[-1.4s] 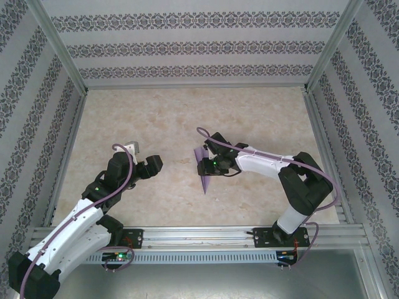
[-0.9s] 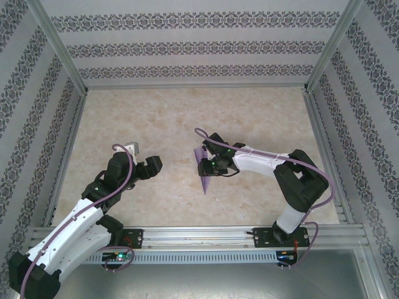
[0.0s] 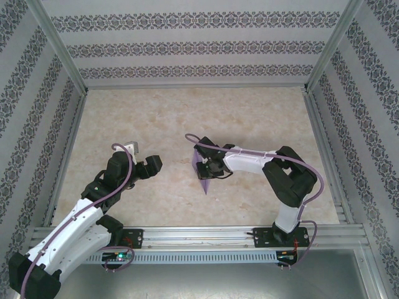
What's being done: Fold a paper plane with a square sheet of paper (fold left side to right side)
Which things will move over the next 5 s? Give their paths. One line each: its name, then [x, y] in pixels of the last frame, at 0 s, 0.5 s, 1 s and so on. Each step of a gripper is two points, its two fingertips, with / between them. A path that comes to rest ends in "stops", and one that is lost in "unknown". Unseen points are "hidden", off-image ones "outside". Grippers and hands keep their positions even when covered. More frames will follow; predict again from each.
purple paper plane: [203, 168] [205, 159] [212, 138] [213, 136] [213, 136] [212, 135] [213, 135] [215, 137] stops
robot's right gripper: [201, 176]/[204, 176] [204, 171]/[204, 171] [213, 141]/[213, 141] [214, 143]/[214, 143] [214, 143]/[215, 143] [211, 144]/[218, 143] [213, 144]/[220, 143] [214, 144]/[222, 144] [214, 143]/[222, 143] [212, 141]/[224, 141] [214, 141]/[236, 139]

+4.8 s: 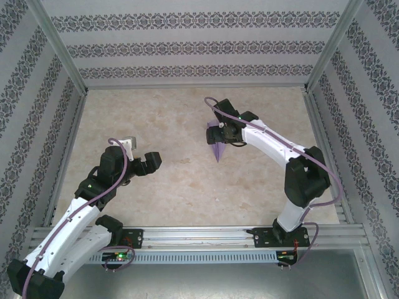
robot's left gripper: [138, 158]/[158, 156] [134, 158]/[154, 154] [107, 148]/[130, 143] [99, 154]/[123, 148] [99, 151]/[123, 145] [99, 151]/[123, 146] [98, 153]/[122, 148] [105, 157]/[128, 156] [116, 143]/[137, 144] [121, 147]/[142, 149] [119, 132]/[140, 134]
robot's right gripper: [213, 138]/[230, 137] [222, 145]/[245, 143] [260, 142]/[284, 146] [261, 153]/[284, 155] [257, 140]/[278, 139] [255, 141]/[277, 140] [261, 133]/[282, 134] stops

